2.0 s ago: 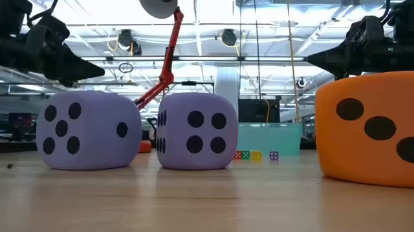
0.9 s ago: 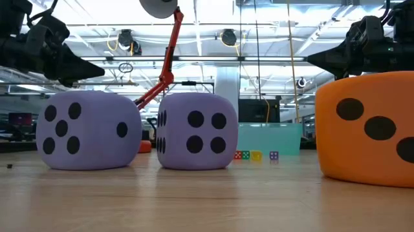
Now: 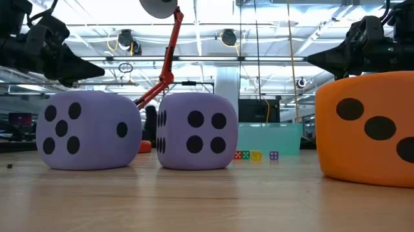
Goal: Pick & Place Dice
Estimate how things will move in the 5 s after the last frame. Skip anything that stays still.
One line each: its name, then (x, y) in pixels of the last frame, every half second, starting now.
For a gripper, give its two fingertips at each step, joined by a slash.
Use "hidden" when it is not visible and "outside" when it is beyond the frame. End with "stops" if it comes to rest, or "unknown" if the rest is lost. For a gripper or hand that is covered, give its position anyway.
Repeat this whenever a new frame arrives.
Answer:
robot's left gripper: (104, 73)/(103, 72) (104, 73)/(103, 72) (104, 73)/(103, 72) (104, 73)/(103, 72) (104, 73)/(103, 72) (104, 73)/(103, 72) (105, 64)/(105, 63) (106, 55)/(106, 54) (106, 59)/(106, 58) (106, 62)/(106, 61) (107, 56)/(107, 56)

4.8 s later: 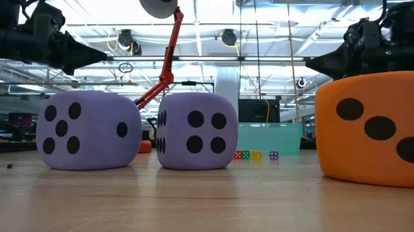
large orange foam die: (383, 129) (383, 129) (383, 129) (383, 129) (383, 129) (383, 129) (383, 129) (383, 129) (383, 129) (379, 129) (365, 129)
robot's right gripper: (310, 75)/(310, 75) (310, 74)/(310, 74) (306, 34)/(306, 34) (289, 22)/(289, 22) outside outside/(361, 24) outside/(393, 52) outside/(410, 91) outside outside outside/(398, 112)

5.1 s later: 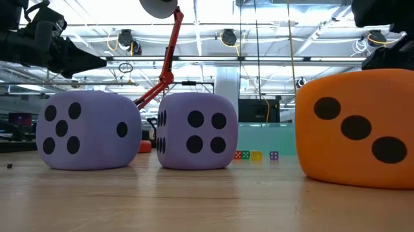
large orange foam die: (365, 129) (365, 129) (365, 129) (362, 129) (360, 128) (360, 128) (360, 128) (352, 129) (345, 129) stops
large red foam die: hidden hidden hidden hidden hidden hidden hidden (384, 79) (323, 50) (267, 65) (256, 95)
robot's right gripper: outside/(393, 106) outside/(405, 82) outside outside/(407, 97) outside/(393, 88) outside/(384, 106) outside/(381, 135) outside/(361, 123) (306, 24)/(291, 44) (256, 65)/(261, 70) (246, 104)/(246, 101)

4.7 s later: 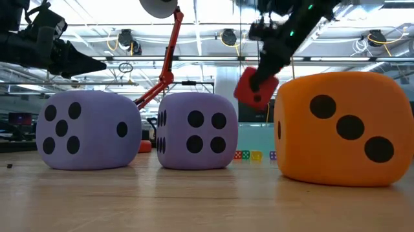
large red foam die: (256, 88) (256, 99) (256, 108) (253, 107) (248, 105) (249, 107) (243, 103) (234, 97) (234, 100) (246, 115) (259, 128)
robot's left gripper: (106, 67)/(106, 66) (106, 67)/(106, 66) (106, 67)/(106, 67) (107, 64)/(107, 63) (125, 53)/(125, 53) (180, 37)/(180, 37) (229, 62)/(229, 62) (230, 78)/(230, 78) (227, 84)/(227, 84) (224, 94)/(224, 94) (217, 64)/(217, 63)
robot's right gripper: (250, 88)/(253, 87) (245, 104)/(246, 101) (249, 107)/(251, 103) (247, 104)/(247, 103) (242, 104)/(237, 104) (244, 107)/(241, 106) (237, 95)/(232, 99) (227, 87)/(224, 90) (221, 83)/(221, 86) (223, 83)/(224, 85) (234, 64)/(236, 70)

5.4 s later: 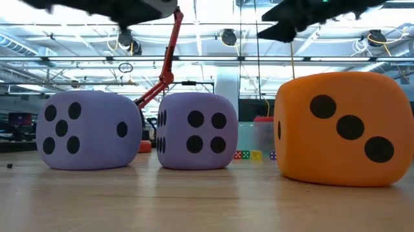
robot's left gripper: (156, 14)/(156, 14) (128, 58)/(128, 58) (123, 60)/(123, 60) (123, 56)/(123, 56) stops
robot's right gripper: (263, 15)/(261, 31) (274, 46)/(270, 59) (283, 47)/(277, 59) (281, 42)/(281, 43) (282, 38)/(282, 39) (282, 40)/(282, 40) (282, 40)/(282, 40) (278, 39)/(277, 40) outside outside outside

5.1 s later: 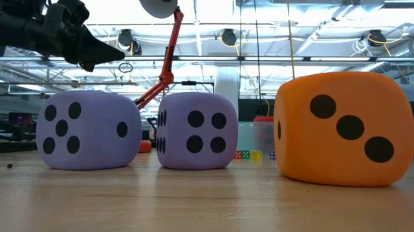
large orange foam die: (344, 129) (344, 129) (340, 128) (337, 128) (332, 128) (325, 128) (319, 129) (314, 129) (313, 127) (312, 127) (315, 129)
robot's right gripper: outside outside/(247, 10) (286, 24)/(273, 56) (307, 96)/(290, 113) (289, 58)/(280, 83) (331, 53)/(280, 72) (350, 41)/(277, 69) (335, 35)/(264, 64) (347, 48)/(266, 71) (349, 94)/(266, 100) (347, 83)/(260, 86)

